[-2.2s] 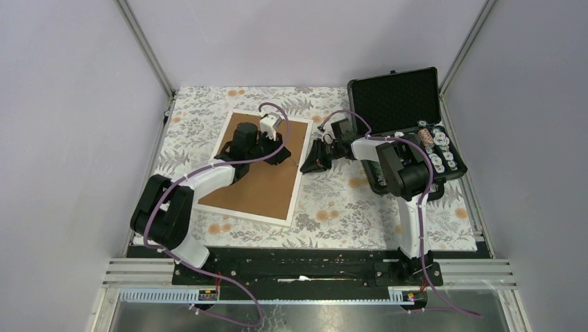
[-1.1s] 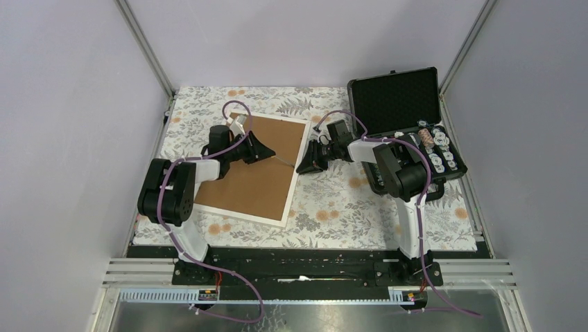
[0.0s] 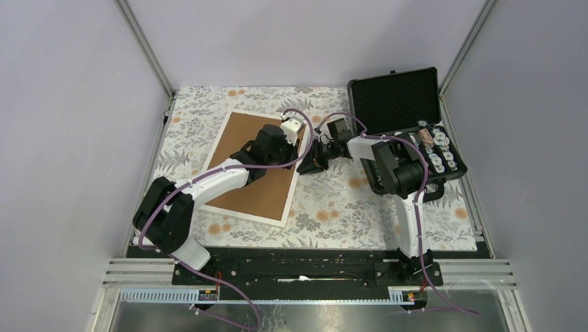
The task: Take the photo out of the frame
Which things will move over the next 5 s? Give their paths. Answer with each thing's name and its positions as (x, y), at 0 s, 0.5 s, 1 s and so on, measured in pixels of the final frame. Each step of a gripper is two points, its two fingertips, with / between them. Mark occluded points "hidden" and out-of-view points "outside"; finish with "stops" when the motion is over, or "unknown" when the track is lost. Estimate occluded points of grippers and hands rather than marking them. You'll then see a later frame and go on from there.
orange-handled screwdriver: (294, 155) (288, 156) (286, 130) (281, 123) (280, 126) (280, 127) (282, 128) (284, 128) (287, 128) (292, 128) (298, 130)
robot's left gripper: (296, 157)/(300, 159) (291, 153)/(294, 155) (291, 126)/(293, 126) (276, 116)/(278, 115) (278, 123)/(279, 122) (278, 126)/(280, 125) (280, 127)/(281, 126) (282, 127)/(284, 126) (284, 127)/(285, 126) (293, 126)/(296, 126) (301, 129)/(304, 130)
robot's right gripper: (296, 171)/(299, 173) (297, 171)/(300, 173) (304, 146)/(311, 148) (306, 144)/(312, 146) (306, 144)/(311, 145) stops

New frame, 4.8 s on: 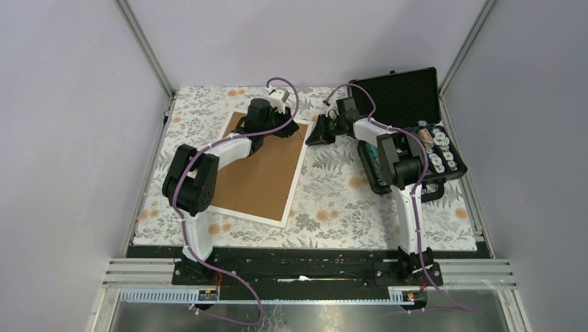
orange-handled screwdriver: (296, 129) (301, 131) (306, 132) (309, 133) (295, 127) (275, 129) (275, 135) (276, 141) (276, 150) (278, 157) (272, 167)
robot's left gripper: (298, 128)/(301, 129) (304, 131)/(307, 132) (309, 133)/(312, 135) (312, 135)/(316, 137) (295, 125)/(298, 125) (274, 127)/(276, 126) (276, 137)/(278, 136) (276, 139)/(278, 137) (274, 152)/(277, 150) (277, 157)/(279, 156) (268, 169)/(269, 168)
robot's right gripper: (306, 144)/(307, 144) (306, 144)/(307, 144) (307, 144)/(308, 144) (307, 144)/(308, 144) (307, 143)/(310, 144) (306, 141)/(314, 142) (285, 149)/(291, 144) (285, 156)/(285, 156) (287, 163)/(287, 163) (287, 170)/(287, 170) (294, 177)/(297, 169)

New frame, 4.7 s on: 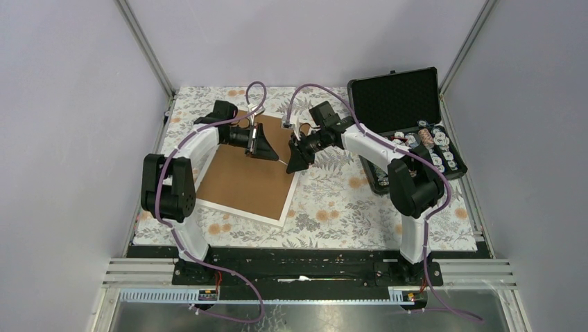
orange-handled screwdriver: (278, 160) (266, 174) (263, 185) (268, 186) (274, 185) (277, 183) (273, 178) (283, 163) (293, 155) (317, 166) (351, 183)
robot's left gripper: (278, 158)/(279, 157) (260, 184)/(261, 183) (262, 185)/(263, 185) (267, 185)/(268, 185) (275, 182)/(278, 183) (290, 183)/(292, 186) (274, 170)/(276, 171) (283, 154)/(285, 154) (288, 150)/(290, 150) (273, 137)/(286, 138) (252, 136)/(272, 141)
robot's right gripper: (286, 172)/(287, 168) (307, 191)/(311, 187) (297, 197)/(301, 194) (291, 202)/(294, 199) (291, 202)/(294, 200) (291, 202)/(295, 200) (300, 186)/(307, 181) (285, 166)/(293, 154) (284, 169)/(284, 169) (317, 171)/(317, 171) (351, 195)/(351, 195)

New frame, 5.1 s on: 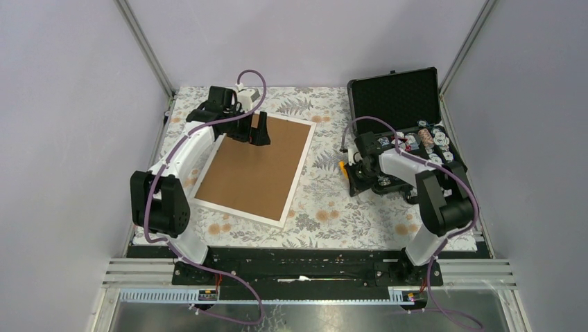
robot's left gripper: (250, 136)/(270, 141) (245, 137)/(266, 143) (276, 162)/(292, 175) (291, 182)/(305, 188) (295, 177)/(301, 179) (296, 176)/(299, 177) (297, 175)/(300, 176) (296, 166)/(306, 169) (292, 172)/(304, 176) stops
robot's right gripper: (352, 194)/(352, 194) (351, 197)/(360, 195) (339, 186)/(358, 183) (317, 146)/(335, 147) (311, 150)/(328, 157) (307, 157)/(322, 165) (302, 156)/(313, 167) (297, 156)/(307, 167) (301, 154)/(314, 164) stops

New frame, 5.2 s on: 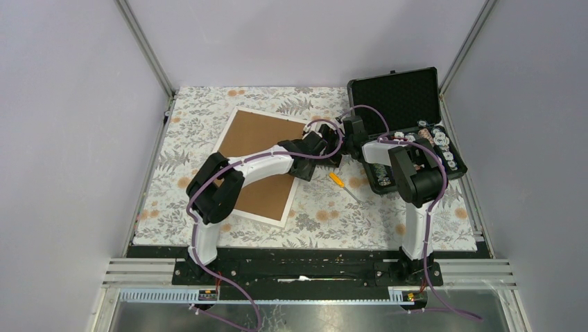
white picture frame with photo: (256, 165) (256, 165) (258, 165) (259, 166) (259, 165) (261, 163) (263, 158) (263, 141) (265, 138) (267, 135) (267, 129)
robot's left gripper: (291, 171)/(303, 176) (296, 174)/(306, 177) (300, 173)/(302, 174) (300, 175)/(302, 176) (300, 173)/(302, 174) (279, 142)/(303, 148) (284, 146)/(306, 159) (283, 153)/(303, 170) (270, 146)/(284, 165) (272, 146)/(275, 151) (271, 132)/(275, 138)
robot's right gripper: (303, 152)/(317, 162) (303, 152)/(317, 162) (304, 151)/(317, 162) (301, 151)/(312, 162) (301, 158)/(306, 165) (301, 159)/(304, 163) (301, 149)/(304, 154) (296, 135)/(299, 141) (296, 132)/(298, 138) (296, 130)/(298, 137) (298, 111)/(304, 132)

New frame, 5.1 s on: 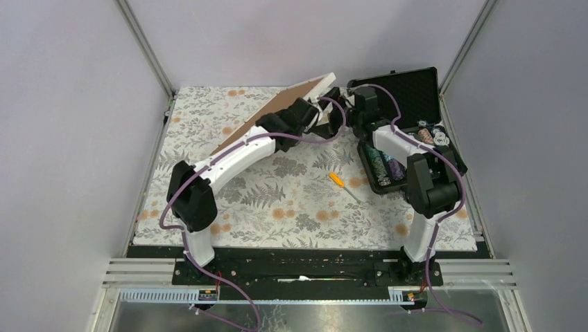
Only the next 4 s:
white picture frame with photo: (267, 127) (248, 121) (232, 115) (232, 115) (244, 123) (255, 135) (266, 149) (267, 156) (273, 159)
robot's left gripper: (270, 125)/(275, 131) (248, 106)/(254, 111) (225, 104)/(232, 106) (217, 99)/(224, 100) (234, 106)/(239, 106) (235, 108)/(240, 109) (252, 128)/(256, 134) (252, 128)/(255, 136) (252, 135)/(254, 143)
robot's right gripper: (303, 108)/(309, 128) (310, 104)/(317, 121) (309, 108)/(317, 125) (309, 111)/(317, 127) (309, 111)/(319, 119) (310, 110)/(321, 108) (324, 112)/(332, 88) (307, 140)/(302, 107) (295, 148)/(287, 120)

